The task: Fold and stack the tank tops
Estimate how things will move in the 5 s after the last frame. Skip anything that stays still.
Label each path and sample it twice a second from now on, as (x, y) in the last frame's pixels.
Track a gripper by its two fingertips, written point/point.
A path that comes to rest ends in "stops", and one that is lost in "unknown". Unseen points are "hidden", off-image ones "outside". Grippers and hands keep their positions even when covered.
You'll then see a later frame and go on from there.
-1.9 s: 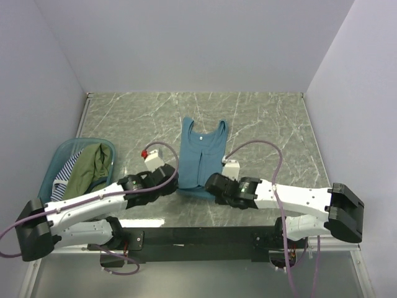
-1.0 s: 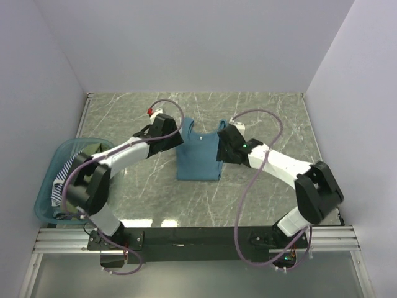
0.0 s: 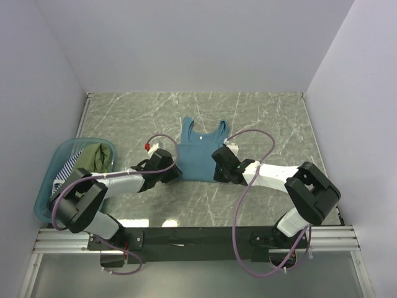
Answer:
blue tank top: (201, 154) (202, 173) (203, 178) (203, 182) (203, 182) (203, 182) (203, 182) (203, 190) stops
robot's left gripper: (176, 175)/(181, 173) (178, 193)/(178, 193) (174, 201)/(177, 199) (175, 193)/(180, 191) (175, 194)/(180, 193) (176, 194)/(180, 193) (177, 194)/(179, 193) (176, 195)/(178, 195) (176, 188)/(179, 188) (188, 185)/(190, 184) (208, 206)/(210, 206)
robot's right gripper: (216, 177)/(216, 177) (218, 199)/(218, 199) (220, 204)/(229, 205) (225, 196)/(231, 197) (215, 208)/(221, 209) (215, 209)/(218, 209) (215, 209)/(215, 209) (215, 223)/(215, 223) (216, 223)/(217, 223) (230, 189)/(237, 193) (238, 166)/(241, 167)

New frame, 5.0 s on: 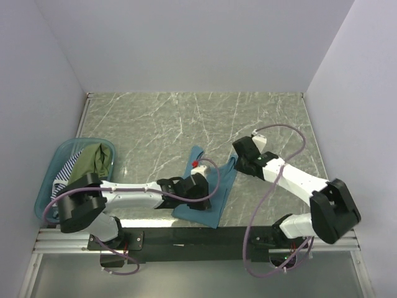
blue tank top: (203, 191) (204, 190) (205, 184) (206, 181) (206, 181) (206, 181) (206, 181) (206, 183) (205, 191) (206, 175) (208, 160)
robot's left gripper: (208, 206)/(210, 206) (214, 217)/(216, 218) (221, 208)/(224, 208) (217, 189)/(223, 190) (178, 205)/(187, 203) (177, 213)/(187, 209) (183, 209)/(189, 207) (184, 209)/(184, 209) (184, 212)/(184, 212) (185, 162)/(185, 162) (184, 140)/(193, 135)
robot's right gripper: (238, 166)/(241, 167) (232, 161)/(232, 161) (230, 148)/(230, 148) (226, 140)/(233, 142) (228, 188)/(235, 189) (224, 210)/(231, 212) (224, 210)/(228, 212) (227, 212)/(227, 212) (221, 218)/(221, 218) (229, 170)/(229, 170) (231, 144)/(242, 149)

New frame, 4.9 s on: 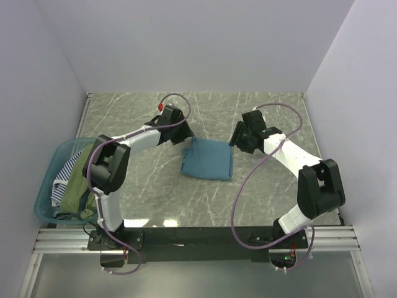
blue tank top: (208, 160) (208, 160) (209, 160) (209, 159) (210, 158) (211, 156) (241, 126) (267, 112) (277, 111) (283, 110) (283, 110)
robot's left gripper: (185, 139)/(194, 135) (182, 163)/(191, 159) (187, 171)/(189, 170) (186, 166)/(194, 162) (182, 161)/(191, 157) (179, 162)/(187, 159) (173, 165)/(182, 164) (171, 171)/(180, 170) (173, 173)/(181, 172) (169, 169)/(176, 168) (122, 149)/(137, 135)
robot's right gripper: (230, 144)/(241, 149) (232, 162)/(243, 166) (226, 161)/(235, 164) (227, 155)/(235, 157) (224, 154)/(236, 156) (230, 153)/(230, 153) (259, 123)/(259, 123) (285, 106)/(285, 106) (296, 106)/(303, 106) (285, 97)/(300, 100) (209, 120)/(228, 120)

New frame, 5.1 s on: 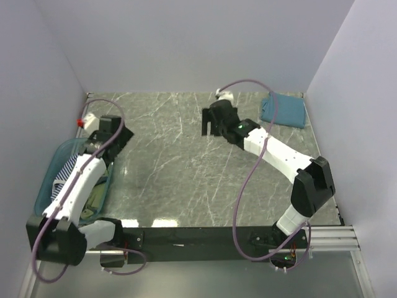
olive green tank top: (88, 176) (88, 176) (88, 169) (88, 135) (153, 118) (195, 154) (203, 166) (206, 163) (202, 154) (202, 150) (202, 150)
robot's left gripper: (114, 150)/(127, 134) (89, 149)/(98, 132) (97, 157)/(101, 148) (82, 114)/(82, 114) (145, 88)/(145, 88) (156, 138)/(167, 131) (177, 191)/(189, 187) (175, 166)/(178, 164) (164, 105)/(166, 104) (162, 151)/(171, 148) (176, 157)/(186, 156)
robot's right gripper: (205, 128)/(223, 127) (195, 153)/(213, 150) (195, 156)/(212, 153) (194, 154)/(211, 151) (213, 129)/(233, 129) (220, 164)/(238, 165) (238, 173)/(254, 179) (236, 173)/(244, 176) (241, 166)/(241, 166) (241, 161)/(250, 165) (244, 160)/(252, 164)

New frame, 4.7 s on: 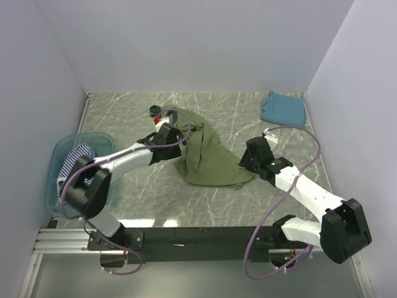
olive green tank top: (202, 150) (202, 150) (202, 150) (202, 150) (202, 150) (198, 151) (191, 153) (184, 157) (180, 157) (181, 152) (188, 134)
robot's left gripper: (172, 154)/(179, 152) (178, 158)/(184, 158) (173, 166)/(181, 165) (166, 173)/(179, 170) (170, 167)/(180, 166) (170, 165)/(170, 165) (143, 140)/(143, 140) (140, 137)/(140, 137) (140, 138)/(140, 138) (140, 138)/(140, 138) (124, 98)/(124, 98)
robot's right gripper: (242, 161)/(251, 165) (245, 160)/(254, 164) (249, 160)/(258, 164) (250, 161)/(259, 165) (251, 161)/(260, 165) (248, 166)/(258, 171) (234, 178)/(243, 181) (223, 189)/(231, 191) (214, 195)/(222, 197) (216, 198)/(216, 198) (248, 129)/(248, 129)

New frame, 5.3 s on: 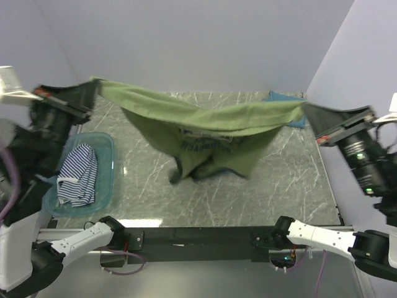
olive green tank top: (201, 131) (187, 158) (197, 82) (201, 93) (203, 141) (204, 147) (204, 151) (204, 155) stops
robot's left gripper: (98, 78)/(98, 78) (122, 55)/(122, 55) (144, 11)/(144, 11) (131, 56)/(131, 56) (149, 169)/(149, 169) (145, 180)/(145, 180) (142, 182)/(142, 182) (139, 178)/(148, 170) (122, 118)/(134, 111) (101, 94)/(114, 86) (110, 104)/(122, 97)
robot's right gripper: (298, 100)/(298, 100) (263, 61)/(263, 61) (253, 20)/(253, 20) (264, 78)/(264, 78) (250, 182)/(250, 182) (258, 185)/(258, 185) (267, 185)/(268, 186) (254, 182)/(265, 190) (173, 191)/(183, 191) (134, 198)/(141, 197) (136, 202)/(143, 200)

